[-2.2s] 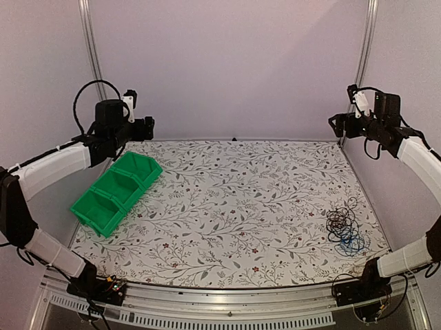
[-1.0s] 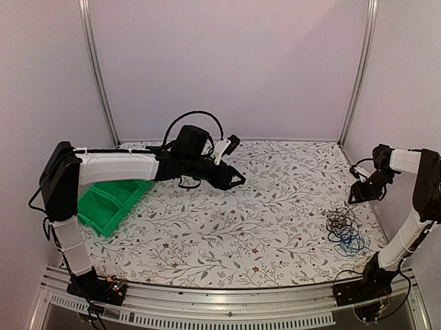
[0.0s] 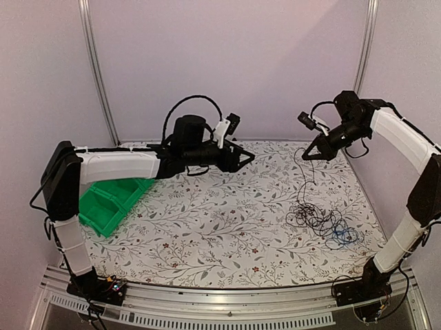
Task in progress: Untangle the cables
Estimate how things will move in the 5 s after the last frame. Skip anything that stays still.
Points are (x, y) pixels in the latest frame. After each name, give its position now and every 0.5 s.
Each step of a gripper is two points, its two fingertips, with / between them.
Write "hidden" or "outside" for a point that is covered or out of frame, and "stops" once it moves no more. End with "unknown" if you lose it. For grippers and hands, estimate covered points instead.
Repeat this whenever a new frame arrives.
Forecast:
black cable: (307, 196) (296, 193) (288, 194) (285, 195) (275, 196) (279, 205) (281, 207) (281, 206) (283, 207) (276, 204) (259, 173)
dark brown cable: (308, 217) (297, 214) (293, 214) (292, 214) (287, 219) (293, 218) (294, 217) (294, 217) (293, 218) (293, 220) (290, 221)
dark green cable: (326, 222) (319, 221) stops
robot's left gripper: (242, 151)/(254, 158) (265, 149)/(275, 156) (270, 156)/(272, 157) (264, 162)/(265, 162) (245, 141)/(246, 141) (201, 25)/(202, 25) (231, 154)/(246, 161) (258, 194)/(266, 201) (264, 196)/(268, 199) (258, 196)/(258, 196) (237, 144)/(238, 144)
robot's right gripper: (304, 158)/(304, 158) (287, 155)/(288, 155) (276, 156)/(276, 156) (267, 182)/(271, 177) (271, 205)/(271, 205) (286, 206)/(286, 205) (283, 193)/(284, 193) (279, 197)/(279, 197) (277, 200)/(277, 199) (278, 204)/(279, 203) (278, 214)/(279, 214)

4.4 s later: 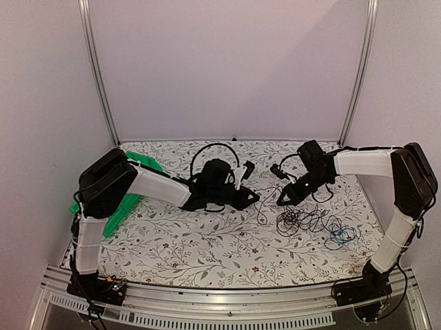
black cable: (278, 208) (261, 177) (238, 144) (174, 99) (232, 146) (234, 187) (199, 158) (169, 135) (155, 131) (143, 135) (137, 143)
robot's left gripper: (258, 198)/(258, 198) (243, 149)/(243, 149) (194, 71)/(196, 72) (176, 22)/(177, 22) (229, 101)/(230, 102) (238, 137)/(239, 137) (202, 109)/(203, 110) (154, 82)/(155, 82) (143, 78)/(144, 78) (128, 76)/(129, 76) (126, 92)/(127, 92)
robot's right gripper: (278, 204)/(278, 204) (280, 216)/(280, 216) (277, 212)/(279, 211) (282, 208)/(285, 207) (293, 174)/(297, 168) (273, 167)/(276, 160) (278, 199)/(282, 193) (281, 219)/(285, 213) (283, 226)/(287, 221) (284, 222)/(288, 216) (284, 220)/(289, 214)

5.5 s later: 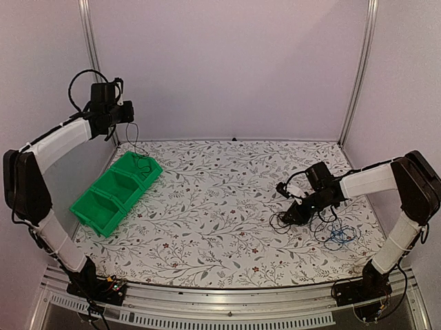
black cable: (139, 154) (139, 163) (139, 166) stops
robot's left gripper: (126, 110)/(127, 110) (123, 128)/(124, 128) (121, 139)/(122, 139) (130, 152)/(131, 152) (132, 163)/(132, 163) (132, 164)/(133, 164) (123, 153)/(132, 152) (118, 140)/(129, 138) (182, 139)/(191, 142) (233, 188)/(241, 193) (245, 184)/(253, 188)
robot's right gripper: (284, 220)/(289, 214) (284, 220)/(289, 213) (284, 219)/(289, 213) (284, 218)/(289, 212) (284, 218)/(289, 212) (284, 218)/(289, 212) (284, 218)/(289, 212) (285, 218)/(289, 212) (295, 198)/(299, 191) (304, 205)/(308, 199) (308, 210)/(313, 205)

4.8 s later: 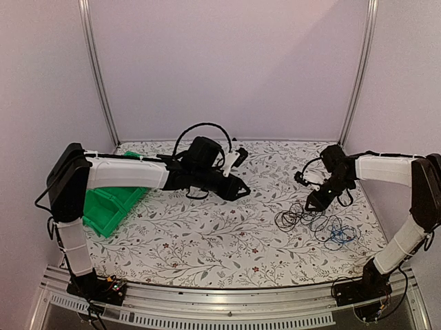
dark brown cable: (289, 217) (289, 217) (289, 217) (292, 204) (296, 200) (308, 167) (328, 112) (368, 35) (304, 159) (289, 187) (287, 192)
robot's left gripper: (242, 188)/(250, 193) (246, 183)/(253, 187) (246, 184)/(254, 187) (257, 181)/(267, 186) (296, 183)/(306, 190) (301, 197)/(305, 200) (295, 209)/(298, 210) (277, 211)/(283, 214) (250, 169)/(262, 172) (255, 177)/(267, 181) (258, 217)/(269, 225)
robot's right gripper: (307, 209)/(312, 203) (307, 207)/(312, 202) (309, 205)/(313, 200) (308, 183)/(308, 182) (312, 178)/(312, 178) (318, 120)/(318, 119) (370, 28)/(371, 28) (364, 36)/(364, 36) (325, 123)/(325, 123) (315, 142)/(315, 142) (310, 154)/(310, 154)

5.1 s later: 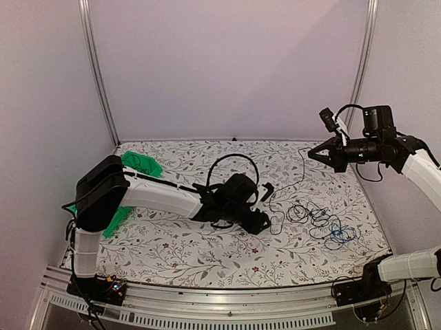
dark brown cable: (286, 194) (289, 194) (289, 194) (286, 181) (306, 156) (312, 166) (293, 184) (289, 181) (283, 179) (241, 158) (198, 138)
robot's left gripper: (258, 216)/(269, 224) (271, 218)/(279, 223) (273, 225)/(277, 226) (246, 236)/(247, 237) (205, 238)/(206, 238) (214, 185)/(220, 186) (248, 147)/(264, 155) (278, 135)/(289, 143) (285, 138)/(286, 138) (238, 83)/(239, 84) (175, 54)/(176, 55)
robot's right gripper: (310, 154)/(310, 154) (309, 155)/(309, 155) (309, 156)/(309, 155) (329, 122)/(329, 122) (349, 110)/(350, 110) (311, 146)/(312, 146) (299, 133)/(299, 133) (293, 140)/(293, 140) (292, 143)/(294, 138) (302, 186)/(307, 178) (303, 204)/(308, 196)

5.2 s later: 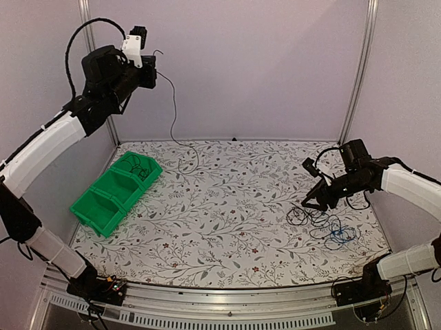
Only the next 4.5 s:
dark brown cable: (178, 128) (159, 136) (142, 143) (138, 140) (130, 143) (129, 151) (133, 160) (136, 165) (136, 168) (136, 169)
robot's left gripper: (153, 59)/(154, 59) (137, 70)/(138, 70) (123, 87)/(123, 87) (113, 86)/(114, 86) (103, 91)/(104, 91) (110, 119)/(111, 119) (117, 137)/(118, 137) (125, 158)/(125, 158) (135, 162)/(136, 162) (133, 167)/(136, 166)

